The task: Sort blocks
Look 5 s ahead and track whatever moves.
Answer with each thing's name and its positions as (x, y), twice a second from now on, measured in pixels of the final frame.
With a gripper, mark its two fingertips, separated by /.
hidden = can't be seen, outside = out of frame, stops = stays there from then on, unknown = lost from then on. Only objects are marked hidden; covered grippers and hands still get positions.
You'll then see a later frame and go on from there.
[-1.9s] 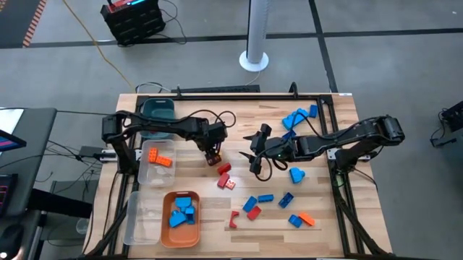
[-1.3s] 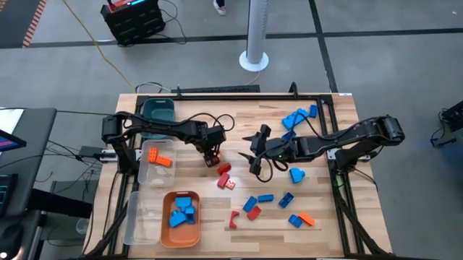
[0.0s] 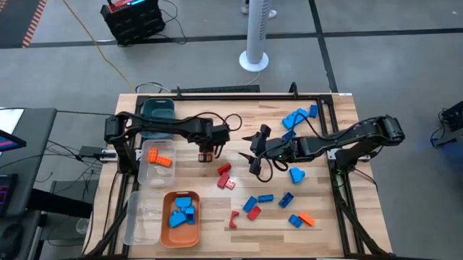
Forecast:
orange studded brick: (212, 153) (209, 149) (207, 152) (205, 152) (179, 162) (156, 172) (155, 175) stops
robot's left gripper: (209, 140)/(209, 146) (201, 143)/(205, 152) (202, 146)/(207, 157) (197, 152)/(199, 156) (161, 160)/(164, 165) (160, 156)/(166, 165) (204, 158)/(207, 168) (220, 157)/(222, 167) (223, 160)/(225, 170) (226, 162)/(228, 172) (214, 156)/(215, 161)

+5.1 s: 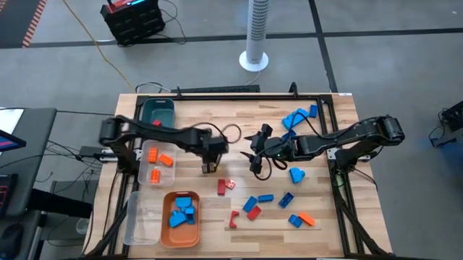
red rectangular brick: (221, 187) (221, 187) (221, 187) (221, 187) (221, 187) (221, 187) (221, 187) (221, 187) (221, 187) hidden (181, 128)
robot's left gripper: (212, 150)/(212, 155) (169, 114)/(172, 119) (157, 114)/(166, 123) (195, 140)/(198, 152) (215, 168)/(215, 181) (220, 177)/(218, 193) (224, 177)/(222, 194) (223, 177)/(221, 194) (224, 180)/(222, 192) (214, 161)/(214, 174) (175, 118)/(183, 127)

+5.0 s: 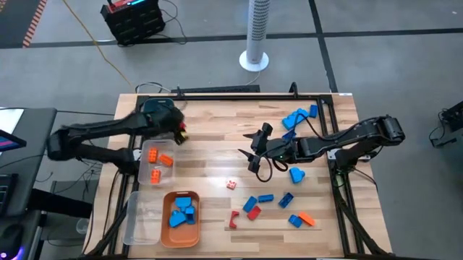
red rectangular brick: (181, 128) (163, 131) (158, 135) hidden (158, 135) (158, 135) (158, 135) (158, 135) (158, 135) hidden (158, 135)
small orange square block: (231, 185) (231, 185) (231, 185) (231, 185) hidden hidden hidden hidden hidden hidden (171, 152)
robot's left gripper: (175, 118)/(183, 127) (154, 119)/(165, 129) (183, 123)/(190, 138) (214, 156)/(214, 173) (234, 178)/(228, 194) (235, 177)/(230, 190) (230, 177)/(228, 182) (183, 154)/(182, 160) (163, 155)/(164, 162) (176, 150)/(178, 165) (217, 177)/(214, 191)
robot's right gripper: (238, 150)/(243, 136) (239, 152)/(243, 138) (239, 151)/(243, 137) (240, 152)/(244, 139) (259, 150)/(265, 137) (265, 147)/(272, 135) (264, 147)/(271, 135) (261, 146)/(268, 134) stops

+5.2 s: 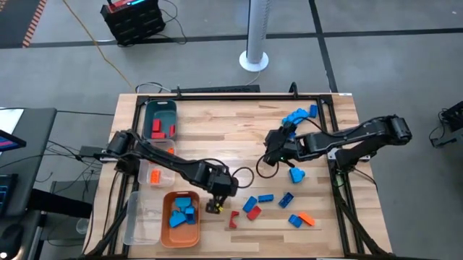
robot's left gripper: (226, 187)/(223, 202) (237, 202)/(236, 217) (240, 206)/(239, 222) (235, 205)/(233, 216) (229, 204)/(229, 205) (230, 191)/(230, 191) (209, 180)/(209, 180) (185, 174)/(185, 174) (180, 144)/(180, 144) (165, 114)/(166, 115) (156, 106)/(160, 110)

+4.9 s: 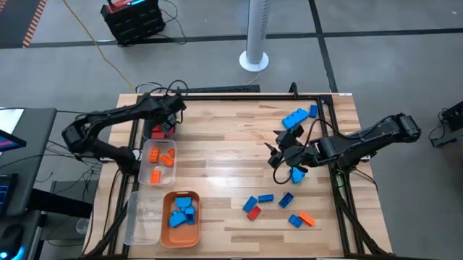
blue rectangular brick: hidden hidden (289, 136) (289, 136) (289, 136) (289, 136) hidden hidden (221, 172) (218, 174) (214, 180)
robot's left gripper: (156, 107)/(158, 109) (175, 107)/(180, 114) (200, 122)/(204, 129) (202, 128)/(205, 136) (198, 130)/(201, 138) (191, 134)/(193, 142) (188, 140)/(191, 149) (205, 155)/(205, 164) (217, 162)/(217, 175) (218, 170)/(216, 185) (217, 171)/(215, 186)
robot's right gripper: (265, 143)/(273, 131) (270, 134)/(278, 123) (288, 122)/(296, 113) (294, 142)/(295, 130) (289, 144)/(285, 133) (292, 144)/(288, 133) (282, 144)/(282, 141) (233, 167)/(233, 161) (219, 174)/(220, 167) (220, 184)/(219, 177) (214, 186)/(214, 180)

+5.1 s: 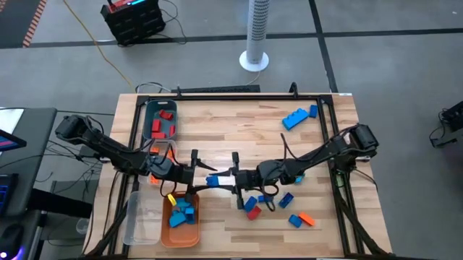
blue rectangular brick: (213, 181) (206, 174) (207, 176) (193, 180) (165, 199) hidden hidden (153, 209) stops
blue rectangular brick: (265, 198) (265, 198) (265, 198) (265, 198) (265, 198) hidden hidden hidden hidden hidden (226, 183)
robot's left gripper: (217, 171)/(215, 186) (216, 170)/(215, 185) (216, 169)/(216, 179) (210, 168)/(210, 175) (163, 204)/(162, 210) (139, 207)/(141, 218) (168, 204)/(168, 217) (184, 181)/(185, 194) (185, 180)/(185, 193) (190, 172)/(189, 186) (212, 174)/(210, 189)
robot's right gripper: (211, 184)/(211, 178) (205, 180)/(205, 174) (205, 180)/(205, 174) (217, 181)/(217, 165) (244, 175)/(246, 161) (245, 176)/(248, 161) (251, 191)/(250, 177) (262, 204)/(260, 191) (267, 201)/(266, 192) (256, 192)/(256, 187) (225, 186)/(225, 180)

